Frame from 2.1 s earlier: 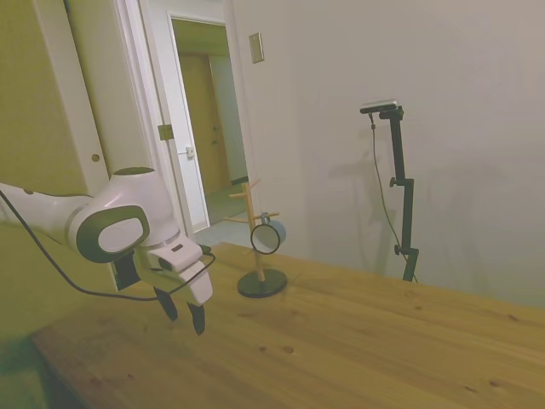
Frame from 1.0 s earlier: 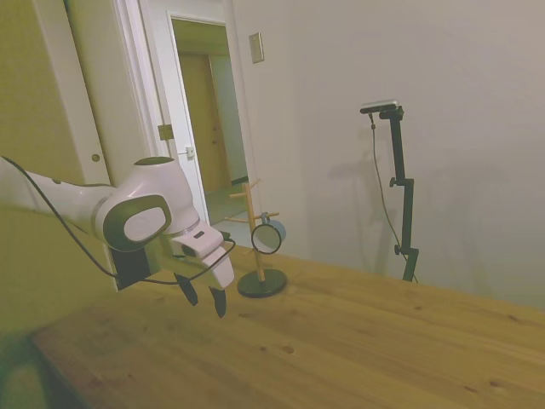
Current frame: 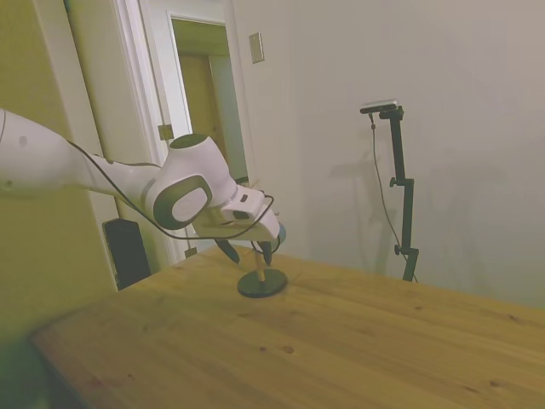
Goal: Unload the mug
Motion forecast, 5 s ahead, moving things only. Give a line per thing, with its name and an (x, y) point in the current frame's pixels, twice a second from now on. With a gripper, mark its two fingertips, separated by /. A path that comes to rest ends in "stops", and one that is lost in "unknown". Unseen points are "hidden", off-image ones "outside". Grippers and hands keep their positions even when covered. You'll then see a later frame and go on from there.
blue enamel mug: (268, 235) (268, 235) (268, 235) (268, 235) (268, 235) (268, 235) (270, 235) (276, 235) (281, 234) stops
wooden mug tree with black base: (257, 242) (257, 242) (257, 242) (257, 242) (257, 242) (257, 242) (259, 243) (262, 245) (266, 248) stops
gripper: (269, 261)/(240, 259) (276, 240)/(248, 239) (278, 236)/(250, 234) (288, 239)/(261, 237) (293, 241)/(265, 241) (299, 240)/(271, 242) (305, 239)/(279, 245) (306, 239)/(281, 246) (302, 242)/(287, 246) (298, 241)/(294, 242) (296, 240)/(295, 241)

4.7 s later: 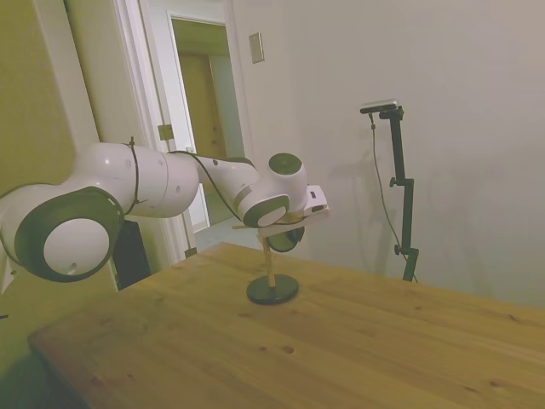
blue enamel mug: (283, 233) (280, 231) (278, 231) (280, 225) (291, 221) (301, 218) (312, 218) (317, 239) (307, 269) (300, 293) (299, 312)
gripper: (296, 241)/(295, 241) (295, 239)/(293, 239) (291, 235)/(291, 235) (294, 227)/(294, 227) (302, 220)/(302, 220) (312, 217)/(311, 217) (327, 219)/(327, 219) (338, 242)/(338, 242) (324, 276)/(324, 276) (318, 304)/(318, 304) (319, 331)/(319, 331)

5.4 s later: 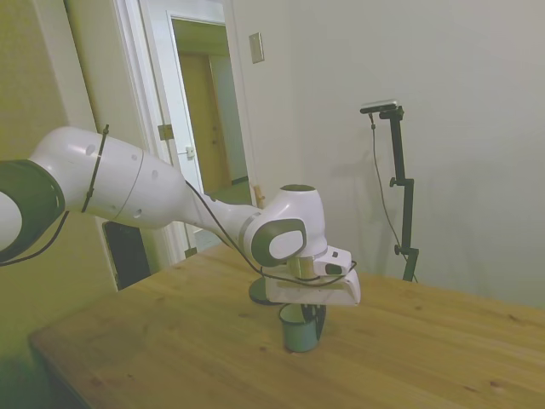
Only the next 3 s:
gripper: (318, 336)/(318, 336) (319, 335)/(318, 335) (327, 335)/(310, 334) (334, 335)/(304, 332) (333, 326)/(298, 324) (321, 309)/(285, 308) (304, 329)/(266, 327)

